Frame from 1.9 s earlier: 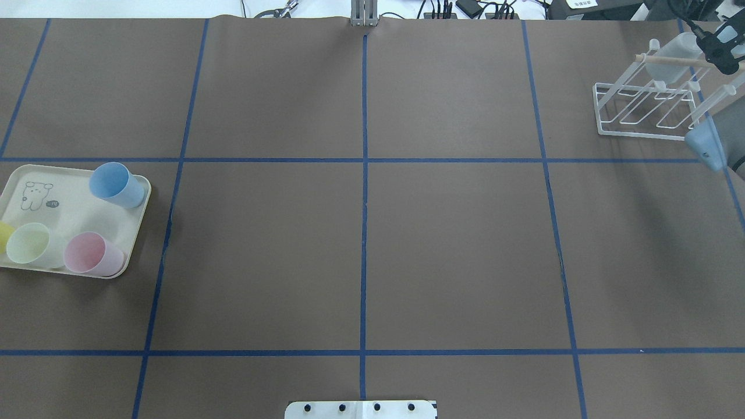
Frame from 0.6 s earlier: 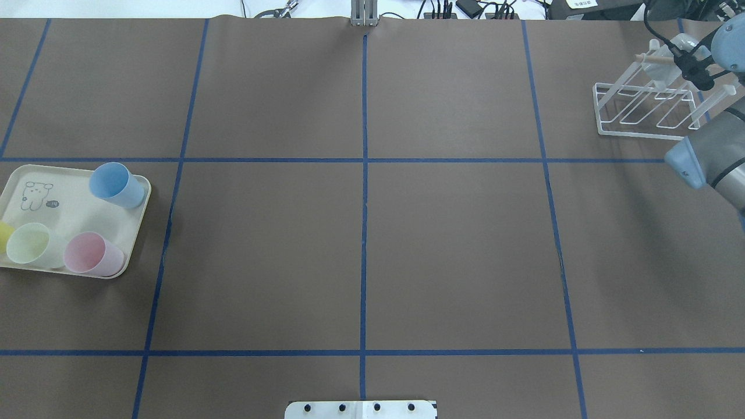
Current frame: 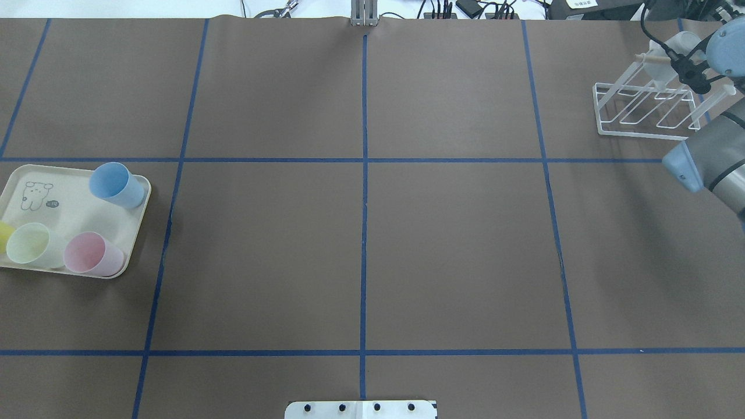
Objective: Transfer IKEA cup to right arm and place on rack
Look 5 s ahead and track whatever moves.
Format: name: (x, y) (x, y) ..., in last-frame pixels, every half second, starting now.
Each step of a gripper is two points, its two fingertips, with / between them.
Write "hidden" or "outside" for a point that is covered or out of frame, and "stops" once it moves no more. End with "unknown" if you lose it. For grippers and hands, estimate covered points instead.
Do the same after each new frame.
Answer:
robot's left gripper: outside outside outside outside outside outside/(10, 127) (40, 134)/(79, 147) (68, 162)/(106, 172) (80, 168)/(106, 174) (92, 170)/(104, 173) (98, 173)/(107, 176)
robot's right gripper: outside/(728, 22) outside/(725, 18) outside/(720, 9) (714, 38)/outside (641, 75)/(657, 26) (545, 115)/(572, 75) (487, 130)/(517, 94) (472, 135)/(503, 100) stops

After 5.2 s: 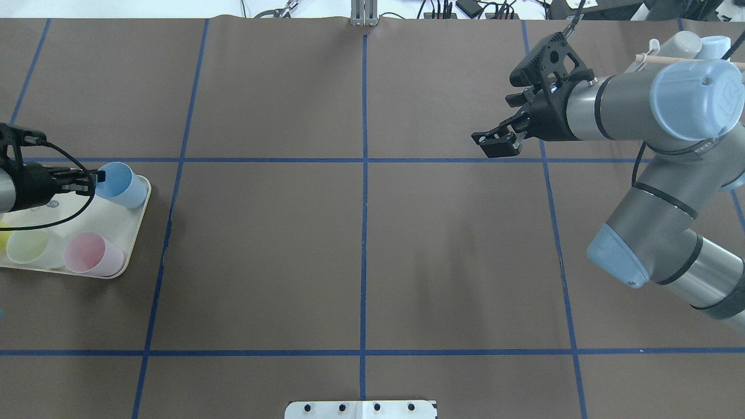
blue cup: (120, 185) (114, 174) (127, 165) (193, 159) (259, 153) (279, 170) (296, 188) (312, 206) stops
robot's left gripper: (99, 175)/(105, 176) (99, 172)/(100, 173) (95, 151)/(96, 151) (151, 128)/(152, 128) (231, 146)/(232, 145) (275, 177)/(276, 176) (284, 193)/(285, 192) (288, 202)/(289, 202) (292, 202)/(293, 202) (292, 202)/(293, 202) (283, 201)/(296, 194)
robot's right gripper: (474, 139)/(504, 105) (470, 142)/(500, 107) (445, 164)/(472, 128) (383, 199)/(408, 159) (338, 223)/(368, 180) (316, 233)/(346, 187) (312, 241)/(342, 195) (311, 241)/(341, 194) (309, 242)/(339, 196) (309, 237)/(331, 202) (310, 235)/(333, 201)

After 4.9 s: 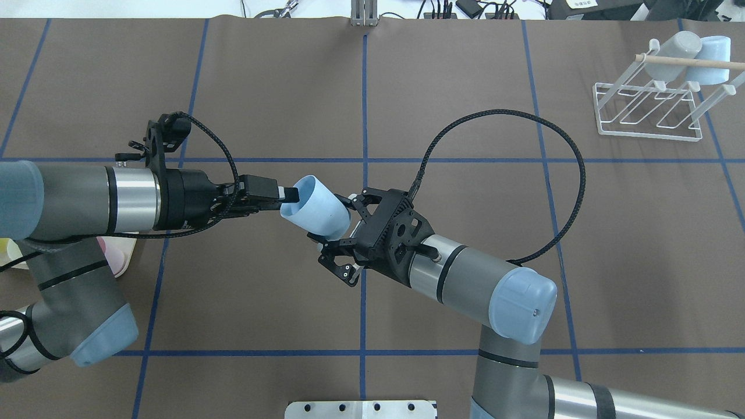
blue cup: (315, 208) (323, 201) (360, 169) (456, 101) (545, 47) hidden hidden hidden hidden hidden hidden
robot's left gripper: (286, 201)/(296, 197) (241, 180)/(270, 169) (142, 143)/(181, 147) (26, 114)/(70, 136) (2, 113)/(46, 137) (4, 113)/(48, 134) stops
robot's right gripper: (310, 235)/(333, 201) (315, 229)/(338, 196) (359, 195)/(382, 162) (461, 132)/(477, 94) (608, 47)/(606, 3) outside (696, 4)/outside (694, 25)/outside (691, 33)/(672, 7) (687, 37)/(668, 11) (683, 40)/(663, 14)

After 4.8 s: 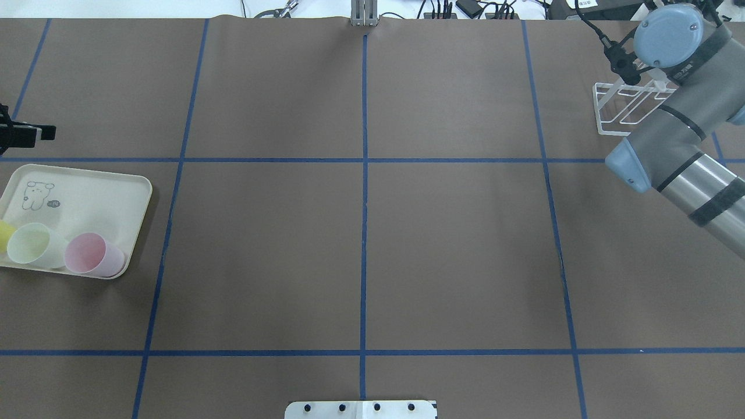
robot's left gripper: (9, 113)/(53, 132) (9, 113)/(53, 132) (9, 112)/(53, 132) (6, 113)/(49, 134) outside/(15, 167) outside outside outside outside outside outside
robot's right gripper: (684, 38)/(665, 13) (684, 45)/(658, 11) (667, 37)/outside (579, 64)/(589, 14) (467, 126)/(500, 87) (391, 176)/(428, 142) (376, 191)/(412, 157) (377, 191)/(414, 157) stops

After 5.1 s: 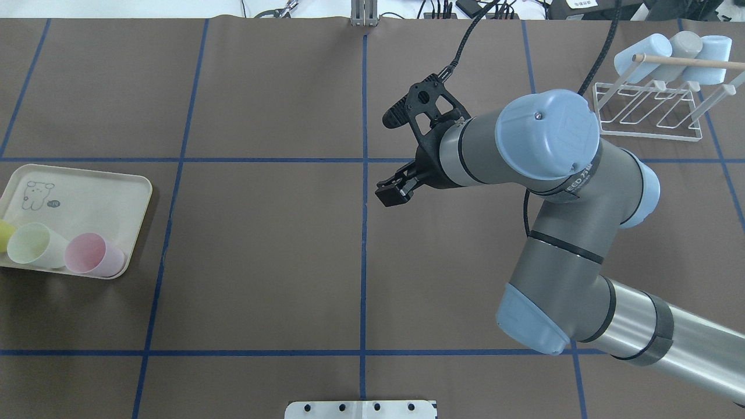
yellow cup: (4, 239) (2, 235) (2, 215) (5, 175) (48, 125) (152, 119) (257, 142) (309, 171) (314, 189) stops
robot's left gripper: outside outside outside outside (5, 105)/(5, 105) (129, 108)/(129, 107) (241, 141)/(242, 141) (284, 167)/(285, 167) (291, 185)/(291, 185) stops
robot's right gripper: (382, 189)/(418, 155) (381, 189)/(417, 156) (381, 187)/(417, 153) (375, 183)/(410, 148) (348, 189)/(380, 153) (323, 210)/(352, 170) (312, 225)/(337, 181) (308, 227)/(334, 182) (307, 226)/(333, 180) (307, 225)/(332, 180) (309, 218)/(327, 186)

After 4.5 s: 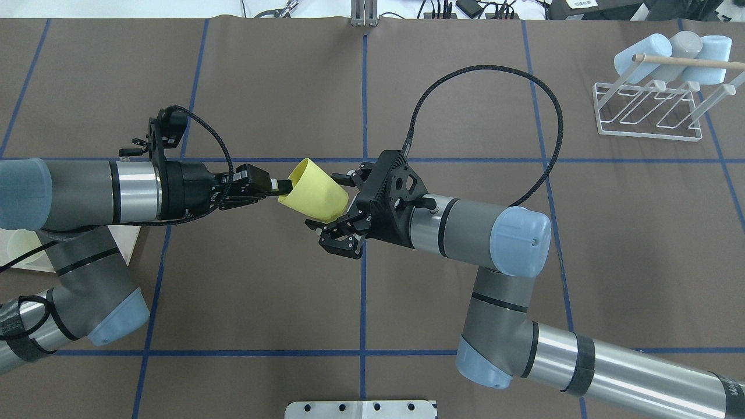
yellow cup: (313, 192) (318, 189) (322, 186) (340, 167) (408, 123) (522, 81) (642, 69) (705, 77) hidden hidden hidden
robot's left gripper: (290, 188)/(291, 187) (291, 187)/(291, 187) (275, 176)/(289, 165) (205, 158)/(232, 152) (76, 135)/(107, 148) outside/(4, 134) outside stops
robot's right gripper: (307, 225)/(332, 180) (309, 218)/(327, 186) (313, 218)/(331, 186) (331, 196)/(350, 167) (399, 154)/(418, 122) (529, 100)/(543, 61) (688, 83)/(689, 41) outside outside outside/(735, 57) (736, 83)/(723, 52)

